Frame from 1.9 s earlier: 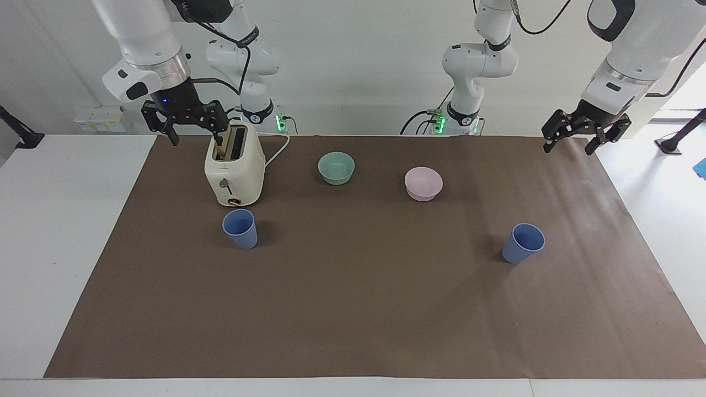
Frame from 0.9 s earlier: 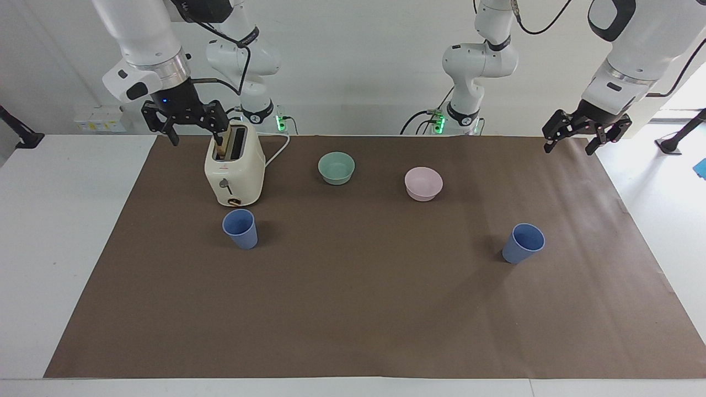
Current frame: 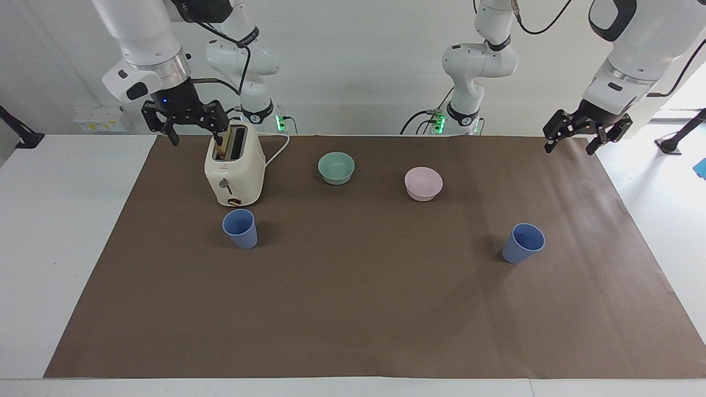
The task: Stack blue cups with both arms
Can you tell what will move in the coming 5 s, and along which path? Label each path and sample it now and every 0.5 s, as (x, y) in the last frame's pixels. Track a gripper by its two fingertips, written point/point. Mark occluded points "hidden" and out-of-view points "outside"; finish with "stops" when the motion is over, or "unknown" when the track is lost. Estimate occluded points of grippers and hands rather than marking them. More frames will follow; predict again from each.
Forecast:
robot's left gripper: (550, 150)/(589, 152) (550, 150)/(589, 152) (551, 150)/(590, 152) (551, 150)/(590, 152) (551, 150)/(590, 152) (551, 150)/(590, 152) (551, 150)/(590, 152) (551, 150)/(590, 151) (551, 151)/(590, 152) (545, 163)/(583, 164) (534, 190)/(569, 191)

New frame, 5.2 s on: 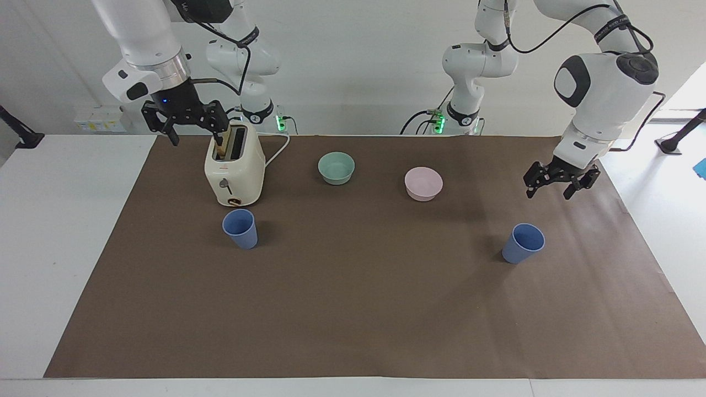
blue cup: (524, 243) (524, 243) (524, 243) (521, 242) (515, 241) (455, 235) (408, 228) (391, 227) stops
robot's left gripper: (531, 197)/(566, 198) (530, 229)/(563, 229) (530, 247)/(557, 247) (533, 247)/(539, 247) (530, 243)/(532, 243) (471, 239)/(472, 239) (420, 229)/(421, 229) (399, 228)/(400, 228) (396, 227)/(405, 226) (408, 210)/(435, 209) (478, 187)/(513, 188)
robot's right gripper: (178, 143)/(219, 143) (178, 143)/(219, 143) (178, 143)/(219, 143) (178, 143)/(219, 143) (178, 143)/(219, 143) (177, 144)/(218, 145) (184, 167)/(222, 167) (199, 198)/(234, 198) (207, 220)/(240, 219) (217, 228)/(239, 228) (230, 230)/(232, 230)

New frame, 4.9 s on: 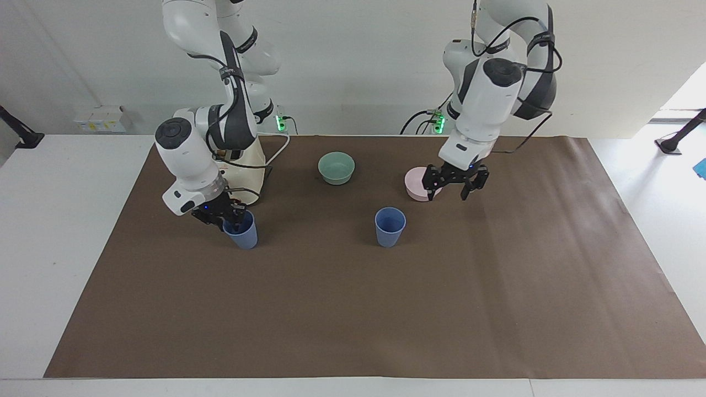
blue cup: (240, 228) (253, 226) (311, 207) (354, 196) (387, 195) (392, 205) (394, 211) (393, 215) (390, 220) stops
robot's left gripper: (458, 190)/(492, 191) (521, 177)/(558, 179) (554, 158)/(594, 161) stops
robot's right gripper: (230, 229)/(232, 229) (239, 219)/(241, 219) (292, 204)/(294, 204) (339, 191)/(341, 191) (371, 190)/(372, 190) (375, 202)/(377, 202) (379, 208)/(380, 208) (376, 211)/(378, 211) (372, 215)/(382, 216) (357, 210)/(389, 213) (290, 190)/(327, 191)

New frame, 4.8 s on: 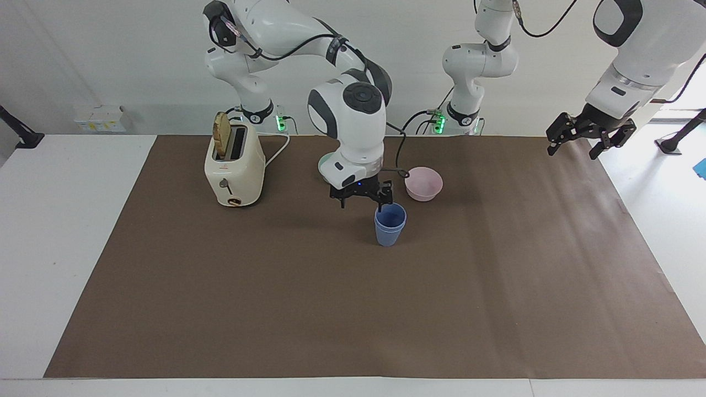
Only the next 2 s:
robot's right gripper: (322, 200)/(356, 203) (242, 172)/(283, 171) (204, 146)/(246, 146) (185, 148)/(226, 148) (182, 146)/(222, 147)

